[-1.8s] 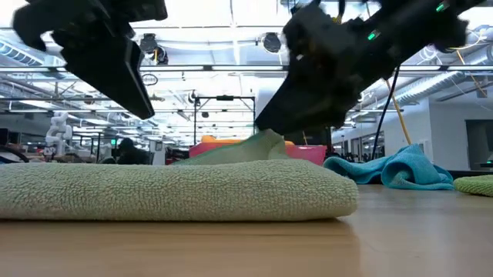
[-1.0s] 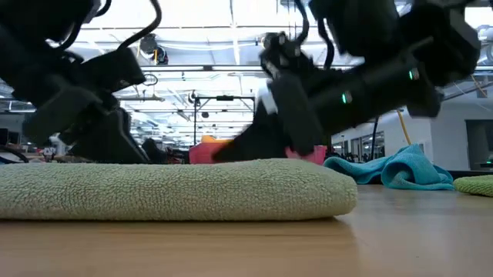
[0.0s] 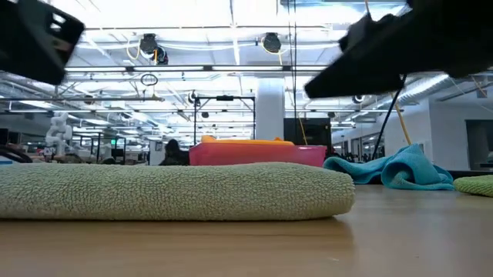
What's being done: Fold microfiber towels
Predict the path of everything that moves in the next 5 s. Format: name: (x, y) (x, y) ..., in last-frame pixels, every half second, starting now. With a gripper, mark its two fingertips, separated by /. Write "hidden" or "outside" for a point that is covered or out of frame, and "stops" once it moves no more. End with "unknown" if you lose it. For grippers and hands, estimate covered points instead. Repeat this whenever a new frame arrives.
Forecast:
pale green towel: (176, 192) (176, 192) (175, 193) (177, 184) (197, 129) (215, 97) (227, 100) (240, 103) (245, 101) (244, 112) (246, 116)
robot's left gripper: (65, 80)/(7, 70) (60, 146)/outside (67, 196)/outside (64, 213)/(34, 233) (82, 123)/(79, 124) (172, 20)/(172, 20) (209, 35)/(209, 35) (222, 71)/(222, 71) (224, 76)/(225, 76) (218, 91)/(219, 91) (218, 94)/(218, 94)
robot's right gripper: (350, 64)/(310, 90) (355, 153)/(314, 145) (317, 192)/(288, 176) (308, 231)/(289, 217) (268, 119)/(265, 120) (264, 23)/(264, 24) (271, 41)/(271, 41) (276, 63)/(276, 64) (272, 74)/(271, 74) (277, 93)/(277, 94) (287, 107)/(286, 107)

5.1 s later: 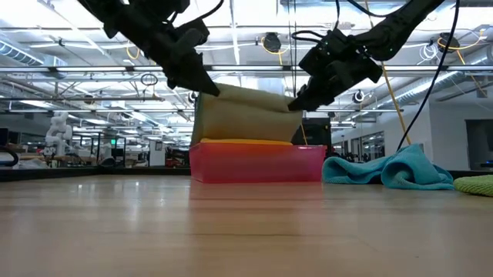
pale green towel: (246, 117) (248, 118) (249, 118) (249, 118) (249, 120) (250, 125) (251, 128) (251, 132) (251, 134) (250, 137) (250, 140)
robot's left gripper: (218, 95)/(218, 95) (221, 103)/(221, 103) (217, 107)/(217, 107) (217, 106)/(218, 106) (217, 109)/(217, 108) (217, 118)/(217, 117) (211, 141)/(212, 140) (212, 143)/(215, 142) (213, 140)/(219, 139) (216, 119)/(221, 117) (232, 84)/(238, 80)
robot's right gripper: (288, 108)/(288, 109) (291, 106)/(291, 107) (292, 104)/(292, 105) (287, 97)/(287, 99) (282, 100)/(281, 101) (283, 114)/(283, 114) (279, 131)/(279, 132) (276, 122)/(279, 125) (262, 98)/(262, 98) (252, 131)/(252, 131) (253, 139)/(253, 139)

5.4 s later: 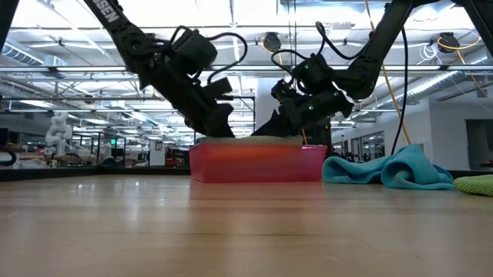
blue towel: (393, 170) (393, 170) (393, 170) (393, 170) (393, 170) (393, 170) (393, 170) (393, 170) (392, 171) (391, 172) (372, 152)
robot's left gripper: (231, 142)/(237, 143) (234, 125)/(238, 125) (233, 139)/(237, 139) (231, 154)/(235, 154) (229, 159)/(233, 159) (226, 162)/(230, 162) (229, 130)/(233, 130) (229, 84)/(232, 82) (226, 64)/(228, 62) (223, 60)/(225, 55) (252, 71)/(256, 65)
robot's right gripper: (252, 138)/(253, 138) (253, 110)/(253, 110) (253, 147)/(253, 147) (255, 155)/(255, 155) (257, 161)/(258, 161) (259, 164)/(259, 164) (255, 133)/(255, 133) (288, 104)/(288, 105) (366, 133)/(365, 136) (399, 179)/(395, 178) (362, 142)/(362, 142)

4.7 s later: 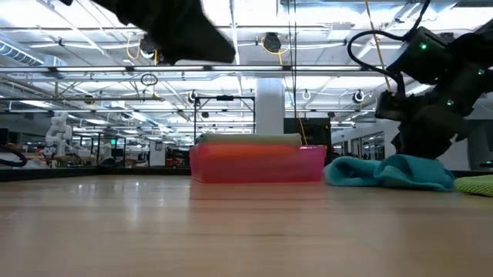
blue towel: (391, 173) (359, 133) (327, 86) (327, 67) (322, 96) (309, 139) (306, 139) (306, 141) (306, 144) (305, 146) (303, 148)
robot's left gripper: (231, 62)/(233, 56) (265, 79)/(270, 73) (295, 46)/(309, 34) (313, 42)/(334, 31) (312, 12)/(313, 11) (275, 15)/(275, 14) (277, 26)/(278, 25) (278, 29)/(278, 29) (277, 40)/(278, 39) (275, 47)/(275, 46) (273, 50)/(274, 49)
robot's right gripper: (395, 181)/(394, 182) (344, 105)/(344, 106) (329, 59)/(328, 60) (329, 35)/(328, 37) (340, 55)/(336, 60) (416, 71)/(392, 89) (467, 83)/(415, 97) (403, 154)/(364, 144) (397, 174)/(358, 158) (350, 162)/(346, 161) (352, 136)/(333, 133)

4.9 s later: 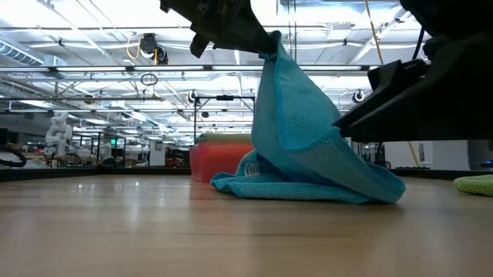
blue towel: (303, 148) (304, 148) (303, 148) (309, 113) (252, 91) (205, 98) (196, 72) (213, 69) (240, 87) (234, 84) (227, 108)
robot's left gripper: (273, 50)/(274, 49) (274, 49)/(274, 49) (273, 52)/(274, 51) (270, 31)/(271, 31) outside outside outside outside outside outside outside
robot's right gripper: (351, 134)/(338, 132) (331, 155)/(322, 145) (314, 154)/(308, 149) (317, 77)/(317, 77) outside outside outside outside outside outside outside

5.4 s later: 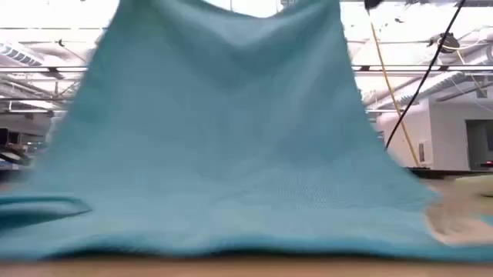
blue towel: (231, 154) (233, 154) (235, 166) (235, 175) (235, 184) (235, 193) (235, 194) (226, 196) (216, 208) stops
robot's left gripper: outside (115, 64)/(115, 64) (113, 89)/(112, 88) (117, 144)/(115, 143) (130, 121)/(122, 117) (125, 81)/(112, 64) (132, 168)/(117, 159) (38, 208)/outside outside (7, 88)/outside outside
robot's right gripper: outside (326, 65)/(326, 65) (354, 97)/(354, 97) (337, 138)/(336, 139) (339, 133)/(334, 140) (357, 93)/(347, 105) (348, 83)/(338, 93) (348, 87)/(339, 98) (347, 92)/(338, 101) (344, 106)/(336, 114) (344, 106)/(336, 113)

